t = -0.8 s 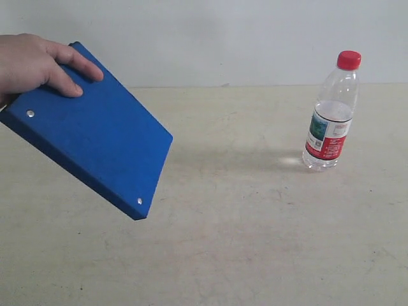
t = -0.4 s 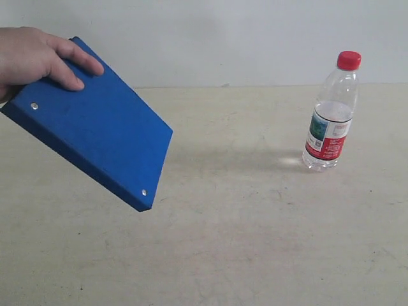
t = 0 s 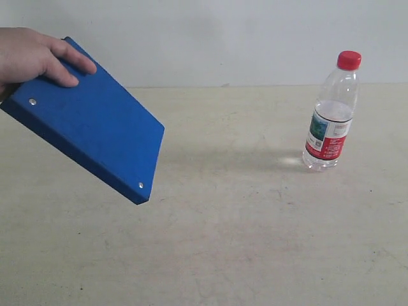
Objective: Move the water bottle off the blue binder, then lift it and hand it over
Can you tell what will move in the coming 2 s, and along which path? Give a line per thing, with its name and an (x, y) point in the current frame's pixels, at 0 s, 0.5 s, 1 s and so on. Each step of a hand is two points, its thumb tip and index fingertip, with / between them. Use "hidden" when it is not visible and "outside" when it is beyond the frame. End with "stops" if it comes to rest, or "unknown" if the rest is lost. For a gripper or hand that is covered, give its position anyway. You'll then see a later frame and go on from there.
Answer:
blue binder: (91, 119) (85, 124) (86, 114) (92, 100) (76, 121)
human hand: (76, 83)/(95, 70) (71, 88)/(89, 79) (67, 77)/(88, 70) (72, 58)/(93, 51) (59, 81)/(79, 74)

